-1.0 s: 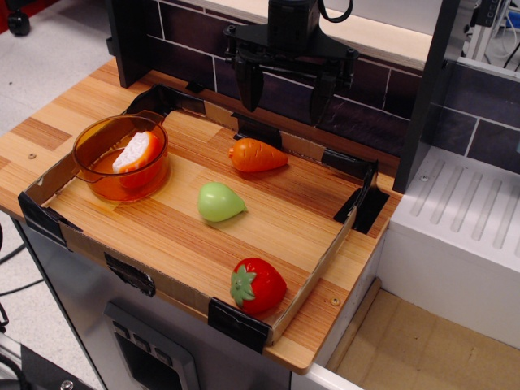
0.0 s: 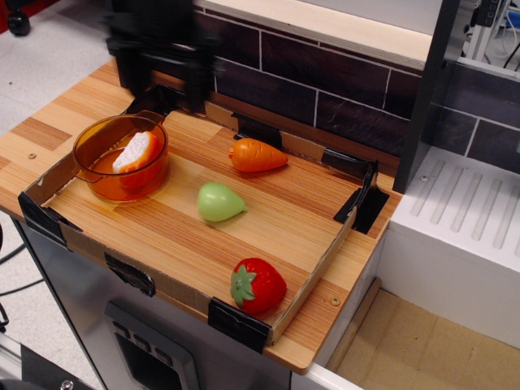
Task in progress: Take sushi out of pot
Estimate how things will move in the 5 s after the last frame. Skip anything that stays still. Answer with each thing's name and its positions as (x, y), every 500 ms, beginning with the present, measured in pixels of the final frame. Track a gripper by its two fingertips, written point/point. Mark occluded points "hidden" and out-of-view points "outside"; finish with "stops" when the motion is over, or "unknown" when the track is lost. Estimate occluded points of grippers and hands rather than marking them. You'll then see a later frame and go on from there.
orange and white salmon sushi: (138, 158) (138, 158) (138, 158) (138, 158) (135, 162) (126, 156) (117, 143) (178, 118) (257, 122) (290, 160) (307, 185)
black robot gripper: (136, 96)/(195, 111) (97, 114)/(148, 132) (90, 138)/(141, 152) (90, 150)/(141, 160) (99, 167)/(149, 171) (98, 164)/(142, 169) (91, 151)/(135, 159) (151, 126)/(197, 137) (232, 130)/(277, 145) (268, 167)/(303, 185) (287, 190)/(320, 210)

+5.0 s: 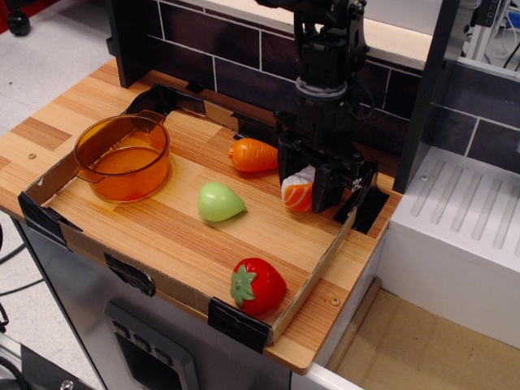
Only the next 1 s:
black robot gripper: (287, 190)/(320, 210) (274, 189)/(321, 214) (256, 132)/(310, 151)

